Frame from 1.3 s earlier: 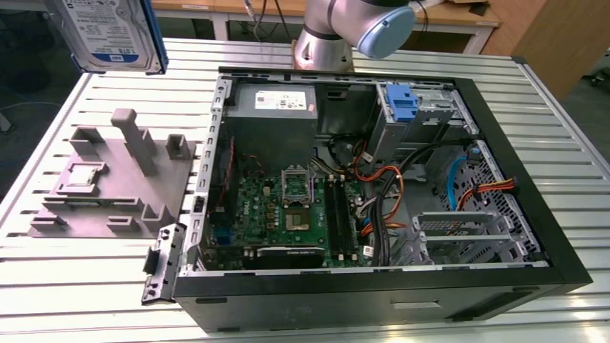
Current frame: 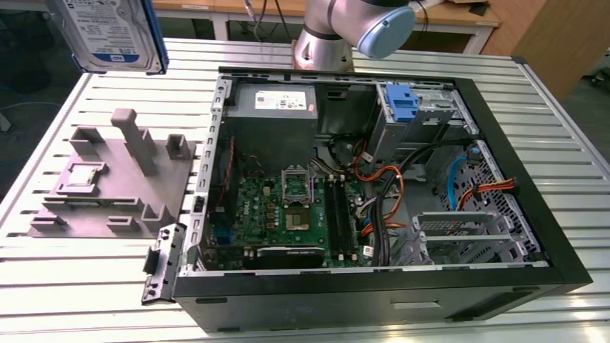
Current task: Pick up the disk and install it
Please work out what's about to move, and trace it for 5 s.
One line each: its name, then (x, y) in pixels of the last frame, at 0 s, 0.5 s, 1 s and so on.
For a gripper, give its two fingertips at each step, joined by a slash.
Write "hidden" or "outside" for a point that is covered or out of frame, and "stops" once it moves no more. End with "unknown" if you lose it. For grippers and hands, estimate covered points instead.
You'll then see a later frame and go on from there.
hard disk in blue caddy: (105, 16) (110, 16) (115, 16) (120, 16) (126, 16) (132, 16) (137, 17) (140, 17) stops

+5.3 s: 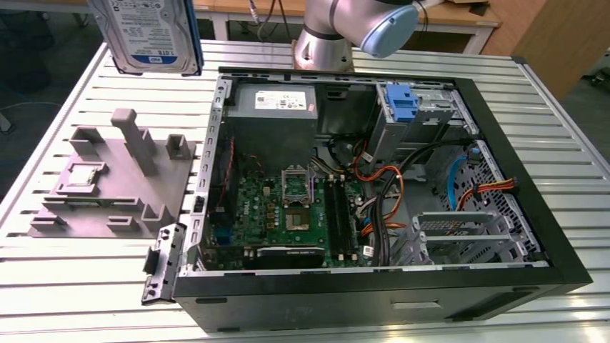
hard disk in blue caddy: (146, 17) (145, 21) (143, 25) (142, 27) (141, 29) (140, 30) (142, 30) (147, 31) (151, 33) (155, 35) (158, 38)
gripper: outside outside outside outside/(94, 2) outside/(94, 2) outside/(94, 2) outside/(95, 2) outside/(100, 3) outside/(106, 3) outside/(108, 7) outside/(113, 10)

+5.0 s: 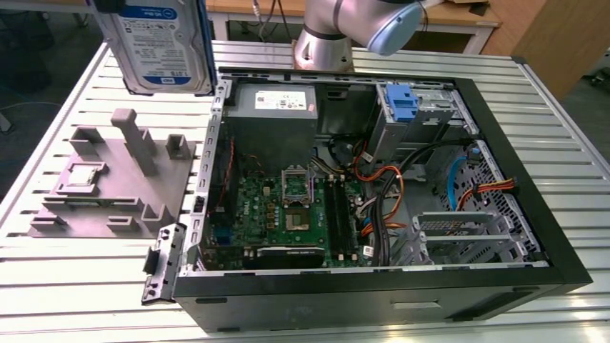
hard disk in blue caddy: (158, 38) (176, 39) (194, 40) (211, 42) (229, 43) (241, 47) (252, 51) (263, 56) (274, 61) (285, 65) (297, 69)
gripper: outside/(113, 10) outside/(134, 13) (163, 0)/(158, 14) (185, 2)/(181, 16) (202, 4)/(199, 18) (204, 9)/(201, 24) (204, 17)/(200, 32) (219, 22)/(217, 37) (242, 24)/(240, 40) (261, 27)/(261, 43) (267, 34)/(267, 50)

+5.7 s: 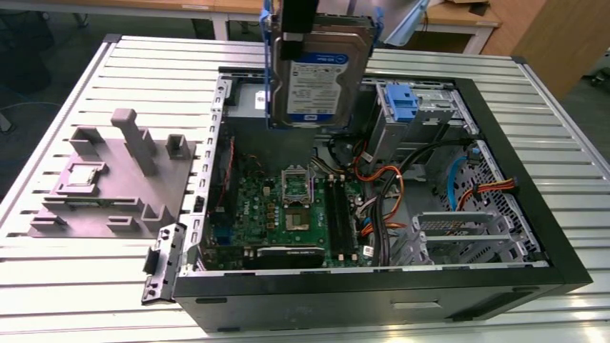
hard disk in blue caddy: (315, 74) (324, 75) (333, 76) (341, 76) (342, 78) (344, 79) (346, 80) (350, 81) (353, 81) (355, 83) (359, 84)
gripper: (287, 41)/(288, 57) (301, 42)/(303, 58) (310, 43)/(311, 59) (315, 43)/(317, 59) (317, 44)/(319, 59) (317, 45)/(319, 61) (318, 47)/(320, 62) (327, 47)/(330, 63) (328, 47)/(330, 63) (328, 49)/(331, 64) (333, 50)/(336, 66)

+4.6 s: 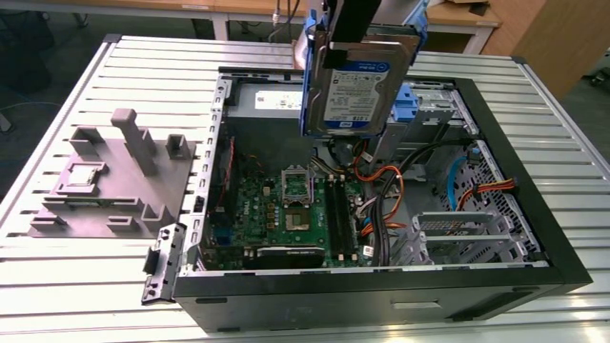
hard disk in blue caddy: (356, 83) (359, 84) (361, 86) (362, 91) stops
gripper: (329, 49)/(331, 65) (333, 50)/(336, 66) (334, 53)/(337, 69) (335, 56)/(337, 73) stops

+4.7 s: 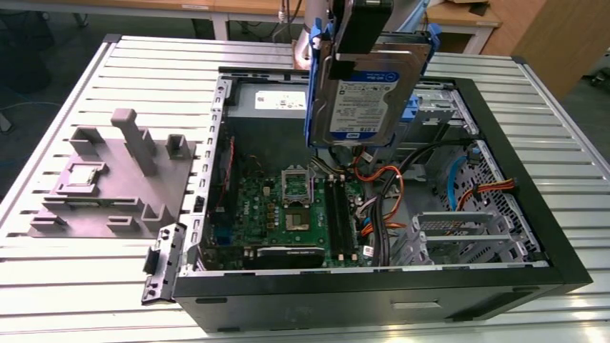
hard disk in blue caddy: (364, 93) (364, 95) (365, 97) (365, 98) (365, 100) (366, 101) (366, 102) (368, 107) (374, 110) (382, 111) (383, 112)
gripper: (336, 59)/(339, 76) (336, 59)/(338, 76) (336, 61)/(339, 78) (336, 62)/(339, 80) (337, 64)/(339, 82) (337, 65)/(340, 83) (337, 65)/(340, 84) (337, 66)/(340, 84) (342, 73)/(345, 92) (352, 74)/(356, 93) (353, 74)/(357, 93)

